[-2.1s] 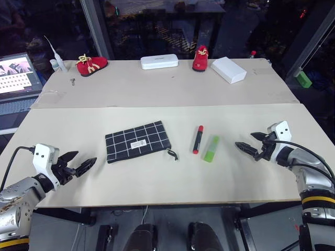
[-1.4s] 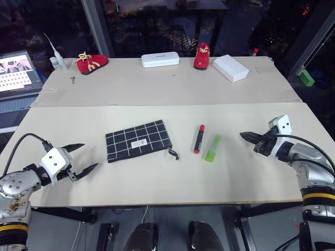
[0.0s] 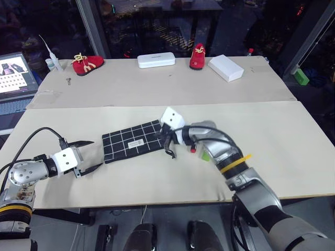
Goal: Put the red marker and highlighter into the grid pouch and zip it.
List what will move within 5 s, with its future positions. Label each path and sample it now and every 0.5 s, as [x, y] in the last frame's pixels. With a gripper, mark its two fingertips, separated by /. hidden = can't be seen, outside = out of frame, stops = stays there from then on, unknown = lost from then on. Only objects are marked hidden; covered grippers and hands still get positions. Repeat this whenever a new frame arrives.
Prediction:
black grid pouch: [137, 142] [137, 142] [137, 142] [137, 142] [136, 141] [137, 137] [138, 131] [137, 129] [140, 129] [140, 128] [144, 128]
left gripper: [95, 142]/[103, 163] [105, 140]/[111, 162] [119, 137]/[121, 158] [123, 145]/[124, 156] [126, 152]/[126, 154] [127, 150]/[128, 153] [130, 141]/[131, 144] [129, 139]/[130, 142] [131, 139]/[132, 141] [132, 138]/[133, 140] [135, 137]/[136, 140]
right gripper: [156, 134]/[155, 136] [157, 143]/[156, 145] [159, 142]/[158, 144] [159, 141]/[158, 144] [164, 128]/[161, 135] [180, 102]/[170, 111] [176, 119]/[166, 128] [174, 121]/[167, 127] [169, 123]/[167, 125] [144, 138]/[142, 140] [127, 143]/[125, 145]

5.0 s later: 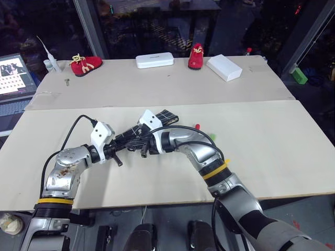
black grid pouch: [144, 128] [145, 129] [145, 130] [146, 130] [148, 130] [147, 130] [147, 130] [148, 130] [150, 130] [153, 131] [154, 131]
green highlighter: [210, 148] [210, 148] [210, 148] [210, 148] [210, 148] [211, 147] [213, 143] [209, 128] [187, 130] [191, 128] [190, 126]
left gripper: [135, 137]/[136, 140] [137, 138]/[138, 141] [137, 140]/[138, 142] [138, 141]/[139, 143] [139, 142]/[140, 144] [139, 142]/[140, 144] [139, 142]/[140, 144] [139, 142]/[140, 144] [141, 142]/[142, 144] [144, 142]/[145, 144] [145, 143]/[146, 146]
right gripper: [127, 143]/[125, 145] [163, 135]/[154, 143] [216, 128]/[204, 135] [224, 138]/[210, 142] [220, 143]/[206, 145] [215, 143]/[202, 144] [215, 141]/[206, 141] [209, 125]/[203, 129] [187, 125]/[184, 134] [191, 123]/[188, 133] [190, 121]/[187, 130]

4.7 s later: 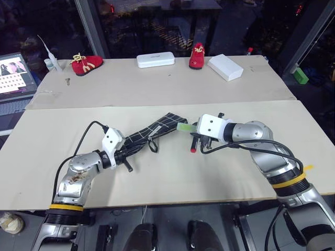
black grid pouch: [153, 131] [154, 131] [155, 132] [156, 132] [156, 131] [160, 134] [160, 135] [154, 132] [155, 132] [157, 132] [159, 132]
green highlighter: [192, 129] [189, 123] [187, 127] [175, 133] [168, 134] hidden hidden hidden hidden hidden hidden
red and black marker: [196, 139] [196, 139] [196, 139] [196, 139] [196, 139] [196, 139] [196, 139] [196, 139] [197, 139] [203, 124] [205, 115]
right gripper: [192, 124]/[189, 134] [188, 119]/[186, 128] [187, 123]/[185, 131] [172, 128]/[171, 136] [163, 126]/[160, 141] [172, 111]/[169, 136] [196, 115]/[186, 132] [204, 127]/[191, 136] [201, 135]/[189, 140] [204, 121]/[197, 127] [205, 112]/[203, 118]

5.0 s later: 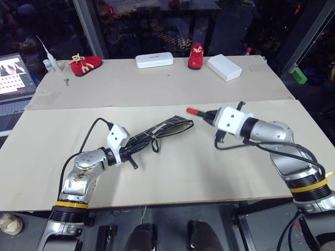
black grid pouch: [159, 132] [160, 132] [161, 133] [162, 133] [162, 133] [162, 133] [163, 132] [164, 132] [165, 132] [176, 138] [185, 145]
red and black marker: [205, 115] [187, 124] [169, 133] hidden hidden hidden hidden hidden hidden hidden hidden
left gripper: [149, 140]/[150, 143] [151, 140]/[152, 143] [153, 141]/[154, 143] [153, 140]/[154, 143] [152, 140]/[153, 143] [153, 140]/[154, 142] [154, 139]/[155, 141] [154, 139]/[155, 142] [154, 140]/[155, 143] [163, 143]/[164, 145] [172, 144]/[173, 154]
right gripper: [205, 112]/[203, 118] [186, 120]/[184, 127] [167, 129]/[165, 135] [187, 112]/[183, 131] [188, 131]/[181, 145] [171, 145]/[165, 152] [159, 136]/[158, 139] [177, 133]/[172, 139] [198, 130]/[187, 140] [226, 132]/[214, 145] [242, 136]/[230, 148]

